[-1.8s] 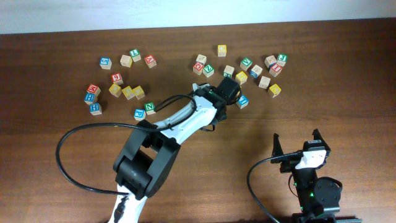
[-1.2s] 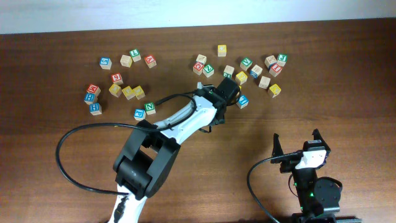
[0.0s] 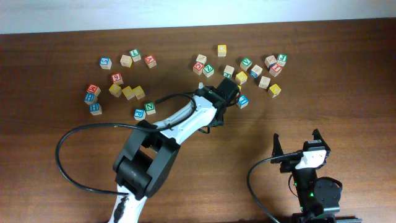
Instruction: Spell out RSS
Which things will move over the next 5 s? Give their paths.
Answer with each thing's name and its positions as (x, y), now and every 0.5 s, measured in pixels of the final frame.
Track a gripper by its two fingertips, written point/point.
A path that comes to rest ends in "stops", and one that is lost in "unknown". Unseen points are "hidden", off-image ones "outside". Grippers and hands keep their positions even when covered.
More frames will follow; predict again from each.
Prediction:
robot's left gripper: (200, 119)/(207, 119) (200, 119)/(207, 119) (201, 118)/(208, 118) (197, 118)/(212, 118) (200, 110)/(214, 109) (184, 87)/(213, 81) (153, 93)/(182, 83) (175, 95)/(203, 88) (191, 56)/(220, 58) (206, 65)/(235, 62) (231, 64)/(259, 64)

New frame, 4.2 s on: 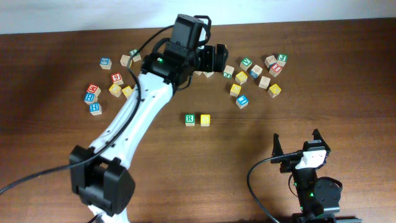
robot's left gripper: (193, 51)/(224, 53) (222, 66)/(249, 65) (233, 56)/(259, 62) (237, 55)/(256, 75) (237, 63)/(253, 76) (227, 64)/(234, 67) (233, 65)/(233, 65) (234, 70)/(234, 70) (223, 63)/(223, 63) (239, 70)/(239, 70) (235, 68)/(235, 68)

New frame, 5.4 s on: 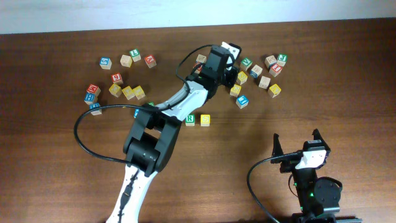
yellow S block: (241, 77) (242, 77) (243, 76) (245, 77) (254, 81) stops
robot's left gripper: (234, 66)/(234, 66) (237, 71)/(237, 71) (229, 70)/(229, 70) (232, 66)/(246, 72) (239, 70)/(252, 76) (247, 73)/(259, 84) (249, 73)/(259, 82) (250, 75)/(258, 82) (252, 74)/(258, 80) (252, 78)/(258, 83) (254, 77)/(258, 80)

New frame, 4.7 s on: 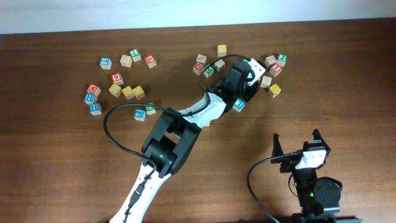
yellow S block: (256, 81) (256, 81) hidden hidden hidden hidden hidden hidden (221, 118) stops
robot's left gripper: (253, 75)/(259, 81) (254, 77)/(258, 80) (252, 76)/(255, 79) (221, 93)/(225, 95) (221, 114)/(225, 114) (218, 115)/(222, 114) (217, 114)/(221, 114) (216, 117)/(227, 116) (218, 108)/(231, 108) (168, 94)/(193, 89) (186, 77)/(197, 76)

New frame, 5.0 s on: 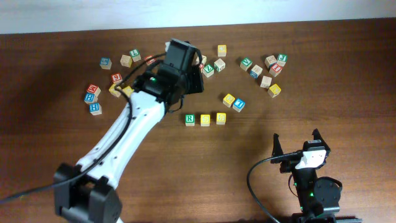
robot's left gripper: (186, 78)/(198, 77) (140, 96)/(170, 87) (136, 100)/(165, 91) stops
robot's right gripper: (276, 135)/(308, 132) (276, 133)/(309, 130) (267, 172)/(292, 138) (275, 154)/(309, 119) (233, 113)/(251, 95) (209, 124)/(233, 110) (212, 103)/(223, 97) (226, 112)/(226, 112) (232, 104)/(232, 104) (229, 107)/(229, 107) (231, 108)/(231, 108)

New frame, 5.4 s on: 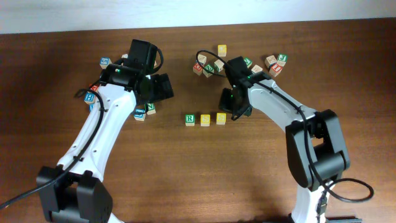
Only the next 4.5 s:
robot's left gripper: (136, 100)/(165, 90) (136, 100)/(165, 90) (136, 100)/(165, 90) (136, 100)/(165, 90) (140, 101)/(170, 91) (159, 118)/(159, 118) (169, 124)/(169, 124) (179, 124)/(179, 124) (182, 122)/(182, 122) (183, 121)/(183, 121)
robot's right gripper: (228, 110)/(229, 110) (238, 97)/(239, 97) (255, 85)/(257, 85) (231, 111)/(243, 111) (245, 102)/(253, 102) (245, 104)/(245, 104) (237, 121)/(237, 121) (227, 122)/(227, 122) (224, 118)/(224, 118) (221, 119)/(221, 119)

